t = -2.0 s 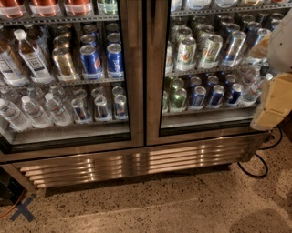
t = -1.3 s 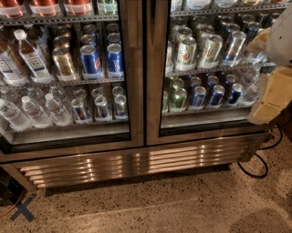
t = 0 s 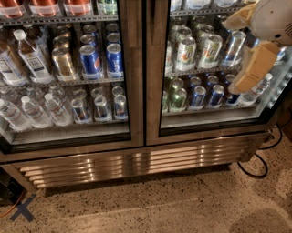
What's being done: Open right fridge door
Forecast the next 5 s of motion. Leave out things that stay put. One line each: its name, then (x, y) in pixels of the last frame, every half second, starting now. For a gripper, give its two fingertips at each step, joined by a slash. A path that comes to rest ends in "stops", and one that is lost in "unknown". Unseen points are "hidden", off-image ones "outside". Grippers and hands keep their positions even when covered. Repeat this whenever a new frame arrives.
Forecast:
robot gripper: (224, 24)/(230, 91) (213, 17)/(219, 80) (211, 9)/(215, 69) (207, 2)/(211, 59) (200, 0)/(203, 50) (194, 0)/(197, 43) (188, 0)/(189, 39) (184, 0)/(186, 36) (181, 0)/(182, 32) (177, 0)/(178, 29) (173, 0)/(174, 26)

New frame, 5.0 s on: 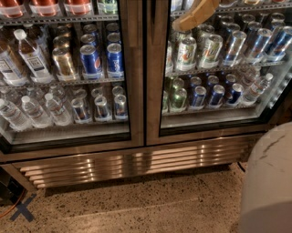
robot gripper: (173, 0)/(174, 26) (167, 0)/(167, 26) (160, 0)/(160, 24) (156, 0)/(155, 18) (154, 0)/(154, 3) (154, 0)/(154, 2) (155, 0)/(154, 2) (155, 0)/(154, 2) (153, 0)/(152, 1) stops

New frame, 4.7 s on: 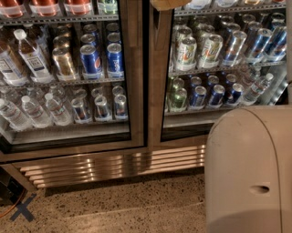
robot gripper: (152, 0)/(151, 0) (152, 0)/(151, 0) (153, 0)/(152, 1) (153, 0)/(152, 1) (154, 0)/(153, 0) (155, 0)/(154, 0) (156, 0)/(155, 0) stops

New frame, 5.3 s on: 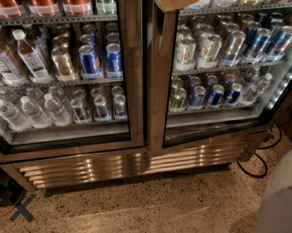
robot gripper: (157, 0)/(156, 1) (158, 0)/(157, 2) (159, 0)/(158, 3) (160, 0)/(159, 3) (160, 0)/(159, 3) (161, 0)/(160, 3) (162, 0)/(161, 4) (163, 0)/(162, 4) (164, 0)/(163, 5) stops

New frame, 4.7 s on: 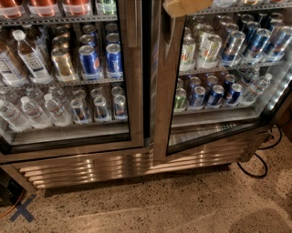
steel-framed glass fridge door: (223, 75) (223, 75) (223, 75) (222, 75) (220, 73) (219, 72) (223, 75) (227, 79) (229, 81) stops
robot gripper: (165, 0)/(164, 5) (165, 0)/(164, 5) (165, 0)/(164, 5) (166, 0)/(166, 10) (168, 0)/(169, 25) (180, 0)/(182, 27) (189, 0)/(192, 33) (194, 0)/(197, 38) (208, 0)/(213, 47) (217, 0)/(223, 45) (220, 0)/(227, 44)

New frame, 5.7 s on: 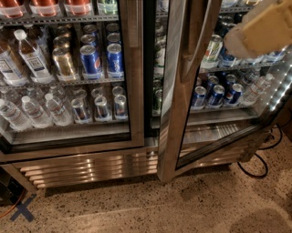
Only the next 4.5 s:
robot gripper: (220, 0)/(227, 44) (209, 0)/(215, 34) (200, 0)/(204, 26) (193, 0)/(197, 16) (196, 0)/(200, 6) (197, 0)/(201, 7) (191, 0)/(195, 9) (183, 0)/(184, 11) (184, 0)/(184, 5) (189, 0)/(189, 0)

